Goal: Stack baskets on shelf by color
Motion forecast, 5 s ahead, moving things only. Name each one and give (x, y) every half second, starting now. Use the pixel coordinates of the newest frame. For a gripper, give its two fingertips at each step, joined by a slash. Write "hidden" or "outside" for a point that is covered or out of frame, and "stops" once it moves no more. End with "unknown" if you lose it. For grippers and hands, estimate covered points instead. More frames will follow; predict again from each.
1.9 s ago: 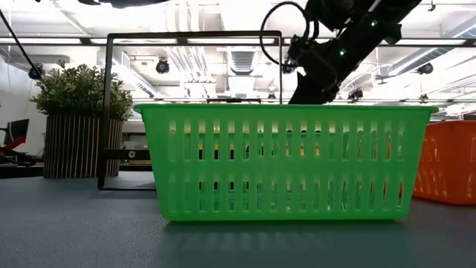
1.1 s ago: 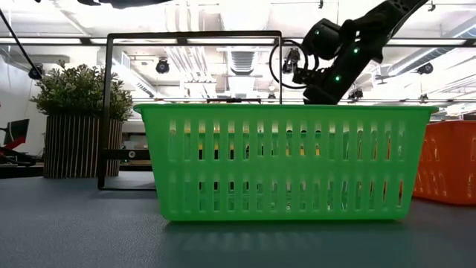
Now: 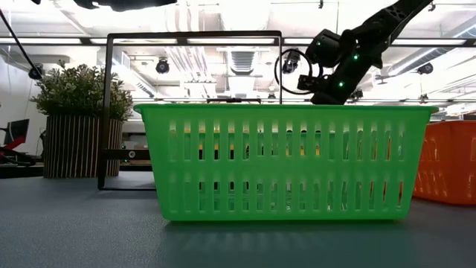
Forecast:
yellow plastic basket: (306, 156) (306, 156) (306, 156) (300, 146) (289, 80) (239, 54) (207, 53) (200, 79) (201, 90) (201, 101) (200, 123)
right gripper: (306, 138)/(313, 138) (306, 141)/(313, 142) (312, 153)/(315, 153) (303, 140)/(306, 141) (286, 73)/(289, 74) (231, 43)/(233, 43) (201, 38)/(203, 39) (197, 68)/(200, 70) (197, 68)/(202, 70) (198, 58)/(204, 63) (199, 58)/(204, 61)
left gripper: (177, 2)/(175, 0) (177, 2)/(175, 0) (177, 2)/(175, 0) (177, 2)/(175, 0) (177, 2)/(175, 0) (162, 1)/(159, 0) (156, 6)/(153, 2) (150, 6)/(148, 2) stops

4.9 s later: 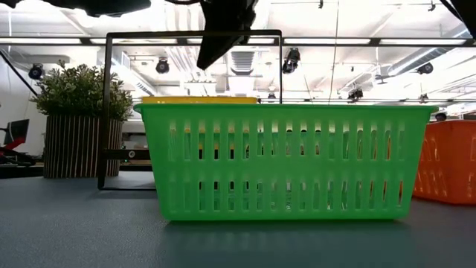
green plastic basket: hidden hidden hidden hidden hidden hidden hidden hidden hidden (287, 92) (234, 101)
right gripper: (199, 66)/(203, 69) (203, 27)/(207, 30) (224, 31)/(227, 33) (265, 38)/(268, 40) (328, 109)/(333, 108) (339, 132)/(352, 131) (347, 149)/(357, 149) (335, 132)/(340, 133) (311, 96)/(314, 97) (276, 80)/(278, 81) (226, 93)/(229, 94)
left gripper: (151, 6)/(149, 2) (152, 7)/(150, 3) (163, 2)/(160, 0) (170, 1)/(167, 0) (170, 1)/(167, 0) (170, 1)/(167, 0) (170, 1)/(167, 0) (159, 1)/(156, 0) (141, 2)/(138, 1) (129, 2)/(125, 1) (126, 2)/(123, 1)

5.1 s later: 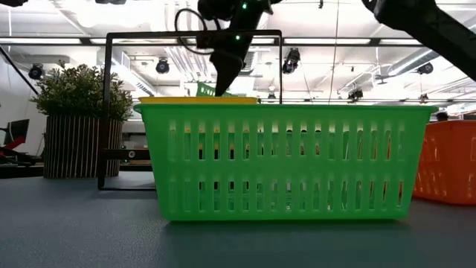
right gripper: (216, 96)/(219, 97) (215, 104)/(219, 105) (215, 113)/(219, 114) (223, 119)/(229, 119) (233, 124)/(241, 124) (256, 112)/(264, 112) (298, 76)/(304, 77) (339, 41)/(343, 42) (359, 69)/(371, 71) (375, 113)/(396, 115) (387, 150)/(412, 152)

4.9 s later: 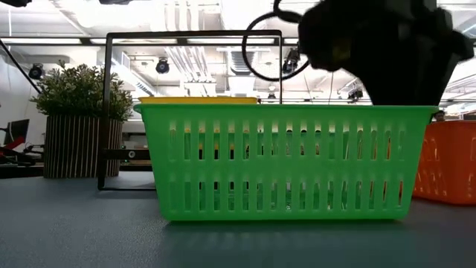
orange plastic basket: (427, 162) (425, 158) (408, 95) (354, 86) (300, 77) (253, 70) (232, 69) (219, 77) (216, 87) (219, 98) hidden
right gripper: (387, 149)/(416, 150) (388, 156)/(396, 158) (399, 85)/(404, 87) (351, 79)/(355, 81) (304, 73)/(307, 74) (261, 68)/(263, 69) (239, 66)/(242, 68) (226, 77)/(229, 78) (224, 85)/(227, 87) (227, 90)/(231, 92) (226, 86)/(230, 90)

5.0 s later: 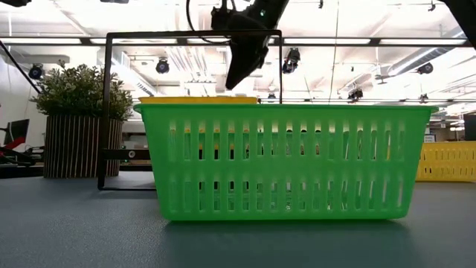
right gripper: (226, 86)/(230, 90) (222, 67)/(225, 70) (215, 98)/(218, 99) (221, 85)/(224, 87) (252, 53)/(256, 56) (303, 46)/(307, 49) (338, 79)/(342, 81) (356, 102)/(363, 106) (351, 86)/(360, 98) (343, 47)/(348, 67) (339, 34)/(351, 30)
left gripper: (129, 2)/(126, 1) (129, 2)/(126, 1) (129, 2)/(126, 1) (130, 2)/(127, 1) (143, 1)/(139, 0) (172, 2)/(170, 0) (178, 6)/(176, 2) stops

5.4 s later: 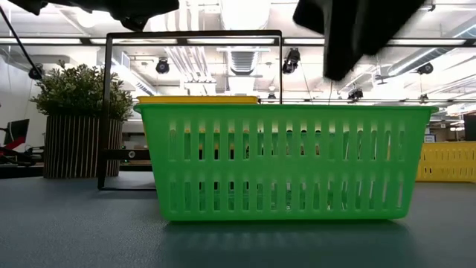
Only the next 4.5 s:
green plastic basket: (286, 162) (286, 162) (236, 72) (230, 39) (231, 16) (229, 17) (221, 55) (214, 86) (210, 88) hidden
right gripper: (333, 79)/(364, 54) (347, 153)/(372, 158) outside outside outside outside outside (227, 80)/(230, 83) (223, 88)/(226, 90) (227, 106)/(231, 108)
left gripper: (179, 7)/(178, 2) (177, 2)/(175, 0) outside outside outside (125, 4)/(121, 2) (124, 4)/(121, 2) (124, 5)/(121, 2) (127, 5)/(124, 1) (129, 4)/(126, 1)

